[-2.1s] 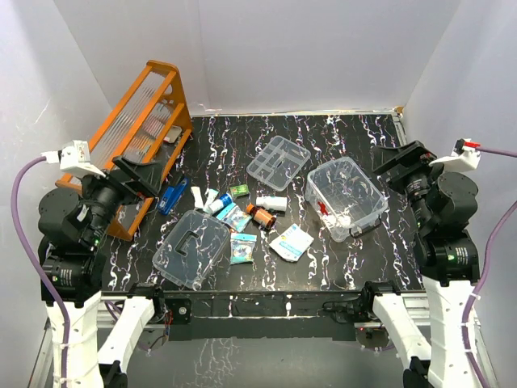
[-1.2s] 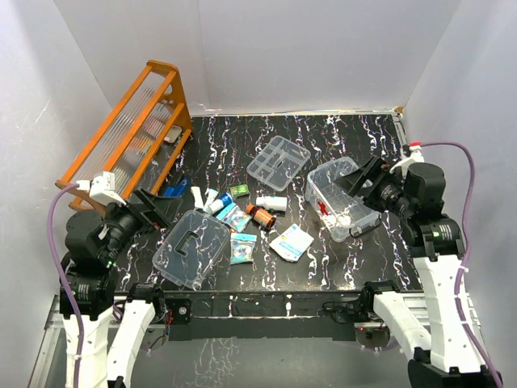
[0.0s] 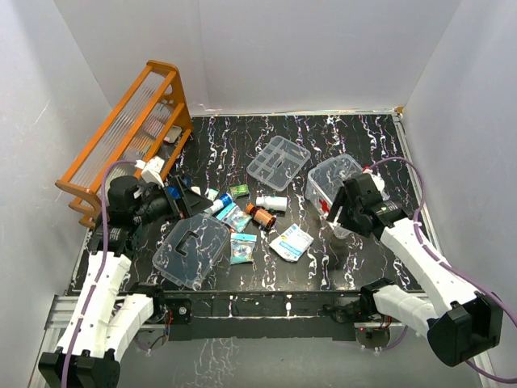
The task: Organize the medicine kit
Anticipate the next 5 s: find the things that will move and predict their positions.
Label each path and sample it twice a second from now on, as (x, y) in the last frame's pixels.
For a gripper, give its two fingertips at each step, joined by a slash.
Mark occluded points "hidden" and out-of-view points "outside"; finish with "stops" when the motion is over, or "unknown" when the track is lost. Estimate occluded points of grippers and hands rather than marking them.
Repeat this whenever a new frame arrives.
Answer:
clear first aid box with red cross: (347, 196) (354, 187) (356, 183) (357, 183) (357, 183) (357, 183) (357, 183) (357, 183) (357, 183) (352, 185) (342, 190)
brown bottle with orange cap: (261, 216) (261, 216) (261, 216) (261, 216) (261, 216) (269, 206) (291, 181) (312, 156) hidden hidden (317, 188)
robot's left gripper: (196, 206)/(212, 202) (198, 206)/(214, 200) (206, 207)/(222, 199) (211, 211)/(227, 201) (200, 213)/(218, 204) (199, 216)/(215, 209) (194, 218)/(212, 211) (191, 217)/(210, 210) stops
robot's right gripper: (331, 219)/(352, 228) (356, 209)/(377, 218) (339, 200)/(361, 208) (289, 210)/(309, 210) (259, 212)/(276, 206) (260, 224)/(273, 217) (260, 221)/(269, 215) (295, 166)/(307, 167) (339, 169)/(350, 174) (322, 179)/(332, 185) (307, 189)/(317, 194)

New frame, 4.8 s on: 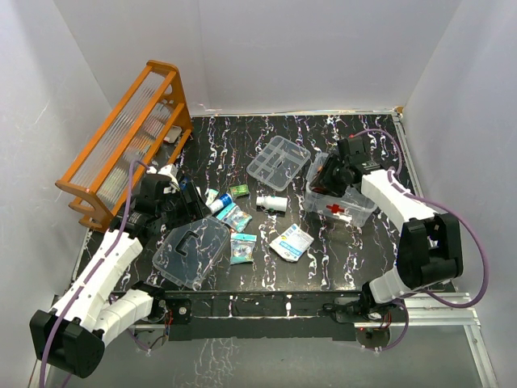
clear first aid box with red cross: (345, 189) (336, 191) (332, 192) stops
brown bottle with orange cap: (320, 186) (310, 191) (305, 195) (304, 197) stops
robot's left gripper: (189, 218)/(210, 211) (190, 217)/(211, 210) (191, 217)/(211, 209) (191, 217)/(211, 209) (193, 216)/(214, 210) (187, 212)/(208, 205) (162, 203)/(184, 194) (158, 212)/(180, 199) (169, 211)/(191, 200) (174, 209)/(196, 200) (174, 208)/(196, 199)
robot's right gripper: (313, 185)/(323, 191) (302, 194)/(311, 199) (299, 196)/(312, 202) (301, 197)/(310, 200) (302, 195)/(313, 199) (297, 172)/(315, 175) (252, 202)/(270, 192) (259, 210)/(274, 197) (261, 214)/(274, 199) (262, 210)/(275, 196) (266, 212)/(277, 198)

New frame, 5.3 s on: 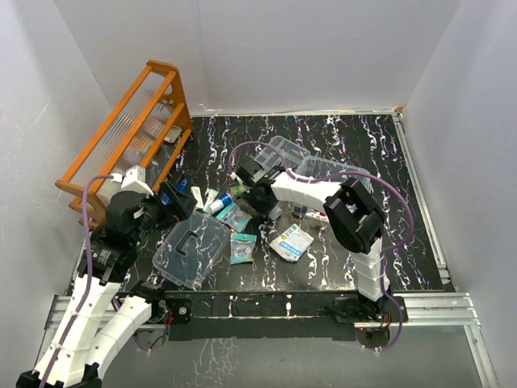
white medicine bottle: (268, 207) (266, 208) hidden hidden hidden hidden hidden hidden hidden (311, 204) (312, 203)
robot's left gripper: (174, 208)/(196, 199) (173, 208)/(195, 198) (169, 203)/(195, 196) (169, 202)/(197, 196) (175, 213)/(200, 205) (178, 213)/(203, 205) (178, 213)/(203, 204) (182, 208)/(207, 200) (182, 207)/(207, 201) (181, 208)/(206, 201) (174, 205)/(202, 199)
robot's right gripper: (266, 213)/(273, 203) (252, 201)/(262, 194) (286, 159)/(299, 158) (327, 181)/(340, 183) (327, 192)/(340, 194) (322, 183)/(335, 186) (316, 194)/(328, 197) (309, 202)/(323, 205) (305, 202)/(318, 205) (302, 196)/(316, 200) (304, 185)/(320, 190)

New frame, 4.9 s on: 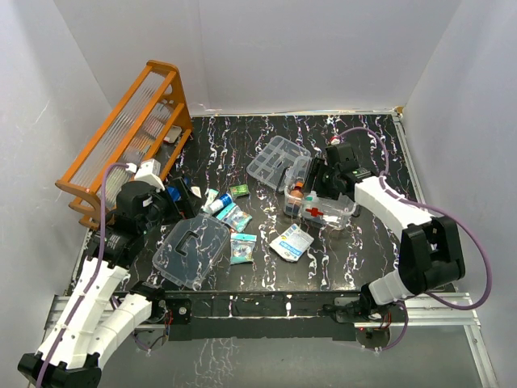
white gauze packet with blue label: (292, 242) (292, 242) (292, 242) (292, 242) (292, 242) (293, 242) (293, 231) (289, 206) (285, 181) (305, 165) (283, 162)
robot's left gripper: (176, 206)/(203, 200) (184, 204)/(208, 204) (204, 215)/(222, 213) (205, 224)/(223, 219) (180, 214)/(202, 207) (169, 211)/(192, 202) (167, 210)/(191, 200) (185, 205)/(209, 196) (218, 197)/(235, 192) (226, 197)/(241, 191) (257, 188)/(261, 176)
robot's right gripper: (303, 189)/(318, 194) (308, 179)/(328, 185) (297, 194)/(316, 197) (277, 245)/(294, 241) (277, 259)/(293, 249) (281, 249)/(291, 242) (282, 244)/(284, 243) (273, 208)/(275, 207) (280, 181)/(282, 181) (309, 162)/(310, 163) (293, 157)/(293, 158)

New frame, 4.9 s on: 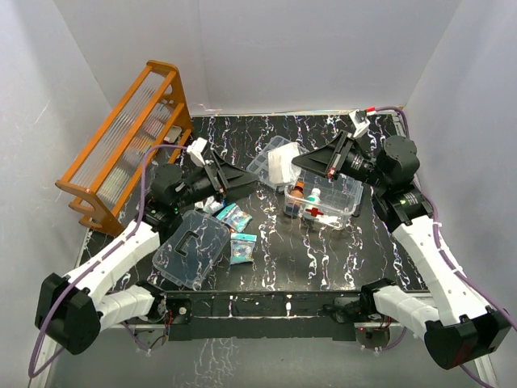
white gauze packet with blue label: (284, 163) (282, 159) (282, 164) (302, 170) (321, 177) (327, 199) (324, 207) stops
robot's left gripper: (254, 189)/(258, 177) (276, 169)/(269, 159) (269, 165)/(269, 165) (275, 158)/(276, 157) (316, 176)/(319, 175) (331, 192)/(334, 191) (330, 201)/(337, 201) (316, 206)/(330, 205) (310, 202)/(326, 203) (299, 177)/(315, 177) (246, 186)/(266, 185)
robot's right gripper: (293, 158)/(293, 159) (295, 153)/(295, 153) (297, 157)/(297, 159) (323, 162)/(338, 171) (359, 176)/(378, 189) (361, 178)/(379, 192) (359, 182)/(378, 195) (359, 182)/(378, 195) (354, 184)/(371, 195) (337, 188)/(350, 194) (319, 196)/(331, 200)

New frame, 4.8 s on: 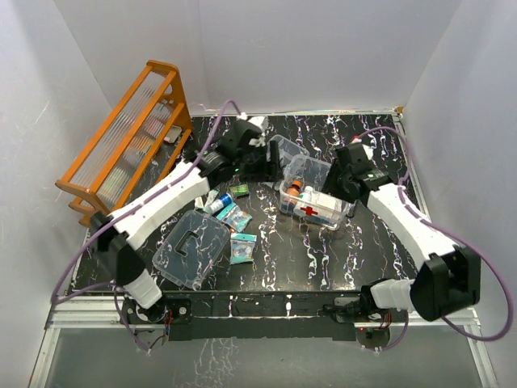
robot's left gripper: (263, 177)/(282, 177) (226, 202)/(248, 199) (222, 206)/(244, 203) (220, 206)/(243, 203) (220, 206)/(243, 203) (220, 206)/(243, 203) (217, 206)/(240, 205) (223, 218)/(237, 218) (226, 245)/(236, 244) (228, 251)/(236, 250) (231, 254)/(236, 253)
robot's right gripper: (324, 190)/(337, 195) (318, 196)/(330, 199) (319, 204)/(330, 207) (317, 210)/(329, 213) (320, 200)/(332, 203) (321, 204)/(332, 206) (319, 180)/(335, 185) (304, 188)/(319, 191) (273, 222)/(287, 222) (250, 247)/(263, 248) (244, 246)/(257, 247)

